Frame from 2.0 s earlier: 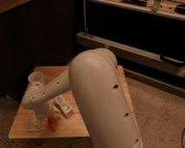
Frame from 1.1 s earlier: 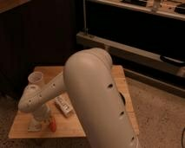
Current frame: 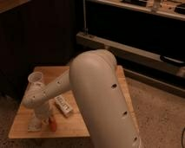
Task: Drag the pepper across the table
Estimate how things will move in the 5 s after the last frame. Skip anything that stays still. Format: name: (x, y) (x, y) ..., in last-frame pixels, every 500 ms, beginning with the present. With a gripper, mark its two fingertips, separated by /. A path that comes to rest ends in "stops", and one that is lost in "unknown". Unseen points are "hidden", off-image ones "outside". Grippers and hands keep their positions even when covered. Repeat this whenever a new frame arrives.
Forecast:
red pepper: (53, 124) (54, 120) (55, 119) (54, 119) (54, 119) (54, 119) (54, 119) (55, 119) stops
robot's right gripper: (38, 129)/(56, 113) (37, 128)/(55, 113) (38, 127)/(56, 112) (38, 126)/(55, 111) (39, 125)/(55, 109) (40, 125)/(55, 108) (42, 124)/(57, 108) (43, 125)/(57, 108) (45, 123)/(56, 111) (49, 120)/(52, 116) (49, 120)/(52, 117)

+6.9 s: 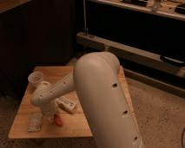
red pepper: (58, 120) (58, 119) (60, 119) (62, 119) (64, 119) (65, 119) (66, 119) (67, 120) (68, 120) (68, 120) (69, 121)
robot's right gripper: (51, 120)/(53, 117) (51, 119)/(54, 116) (53, 118)/(55, 115) (54, 118)/(57, 115) (56, 117)/(59, 114) (57, 117)/(60, 114) (59, 117)/(61, 114) (61, 116)/(63, 113) (63, 116)/(66, 113) (66, 116)/(69, 113) (66, 117)/(67, 116)

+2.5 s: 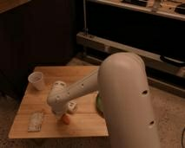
red pepper: (65, 119) (66, 119) (67, 120) (68, 120) (68, 120) (69, 121) (70, 121) (71, 122) (71, 122) (70, 123) (71, 124)
robot's right gripper: (57, 117)/(60, 114) (59, 117)/(61, 114) (61, 116)/(63, 113) (63, 116)/(66, 113) (66, 116)/(69, 113) (66, 117)/(67, 116) (65, 118)/(66, 117) (65, 118)/(65, 117) (64, 119)/(65, 118) (64, 120)/(65, 119) (64, 121)/(64, 120)

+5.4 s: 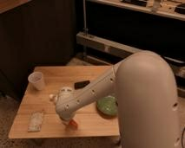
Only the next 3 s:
red pepper: (73, 124) (74, 123) (76, 122) (78, 123) (80, 123) (82, 122) (83, 122)
robot's right gripper: (65, 121)/(67, 118) (68, 118)/(68, 117) (70, 118)/(71, 117) (72, 118)/(73, 117) (74, 118)/(75, 116) (76, 117)/(77, 116) (77, 116)/(78, 115)

